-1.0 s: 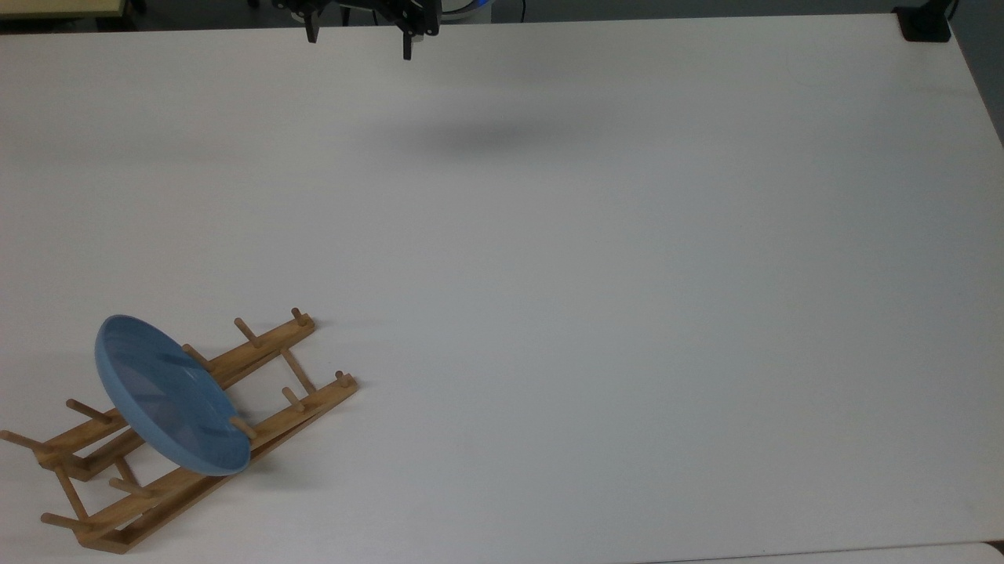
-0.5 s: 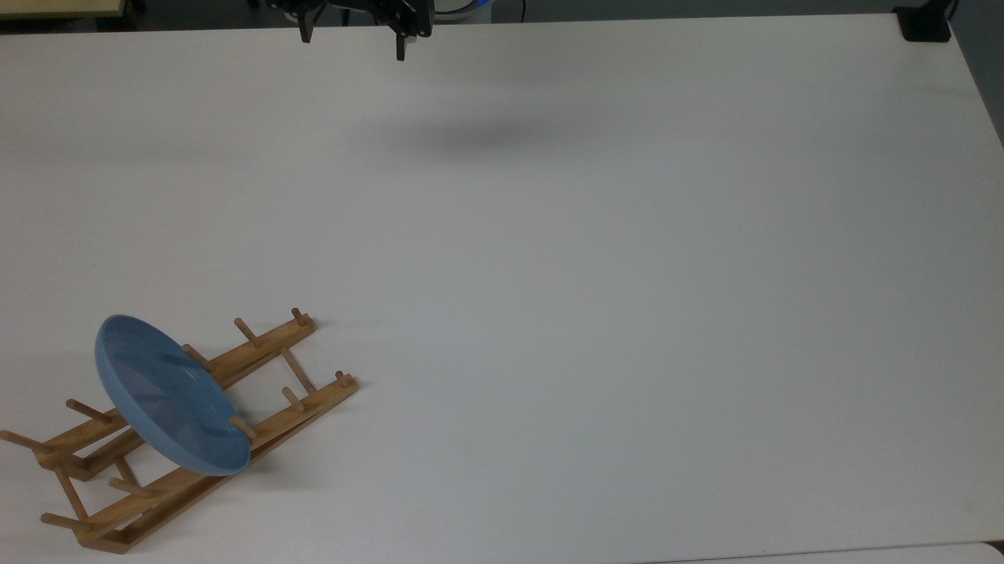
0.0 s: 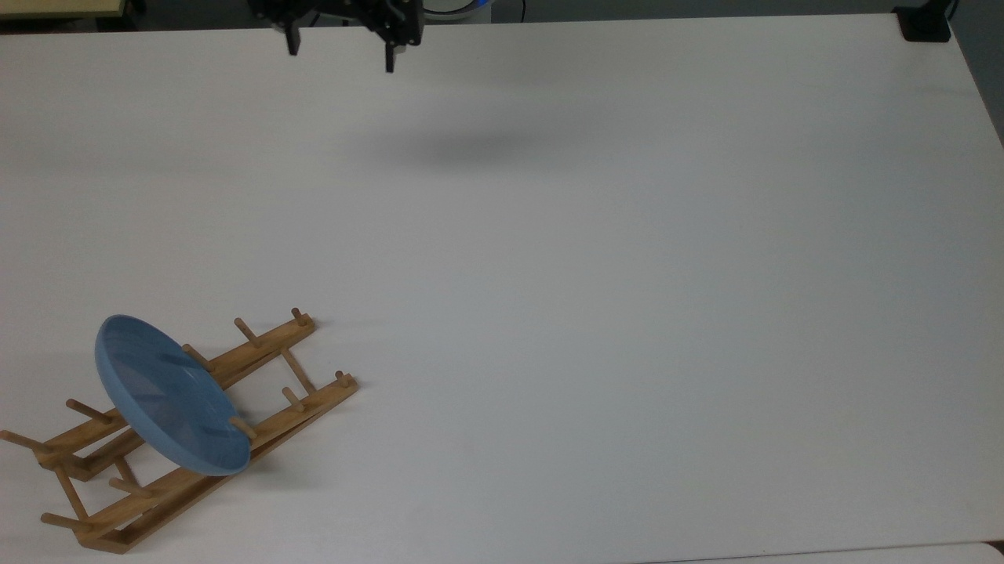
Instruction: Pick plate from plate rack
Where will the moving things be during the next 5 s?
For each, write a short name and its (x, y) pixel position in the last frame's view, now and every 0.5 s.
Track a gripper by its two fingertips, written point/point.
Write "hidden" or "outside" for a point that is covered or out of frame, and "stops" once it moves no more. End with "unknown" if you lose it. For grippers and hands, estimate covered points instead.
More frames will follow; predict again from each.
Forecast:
blue plate: (173, 395) (173, 395) (173, 395) (173, 395) (172, 395) (168, 399) (155, 389) (134, 367) (172, 353) (283, 310) (384, 217)
gripper: (300, 49)/(388, 65) (183, 126)/(276, 145) (97, 224)/(187, 248) (72, 297)/(138, 315) (87, 323)/(126, 334) (83, 329)/(106, 335) (89, 331)/(95, 332) (43, 311)/(49, 313) (45, 286)/(50, 288) (203, 280)/(207, 281) (312, 232)/(316, 232)

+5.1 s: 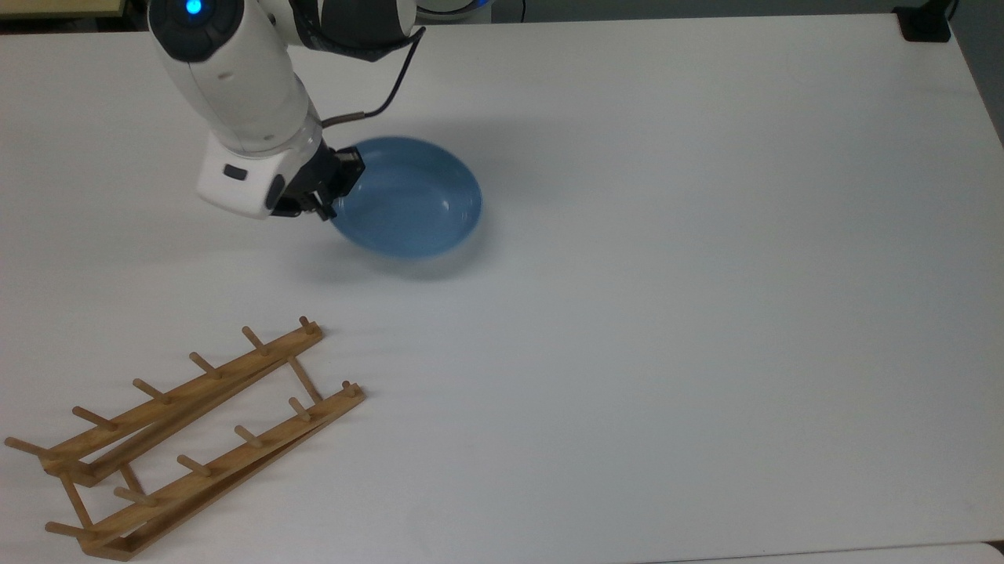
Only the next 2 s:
blue plate: (405, 197) (435, 160) (455, 166) stops
gripper: (323, 217)/(327, 216) (378, 201)/(380, 199) (401, 209)/(407, 203) (371, 215)/(425, 184) (337, 94)/(423, 93)

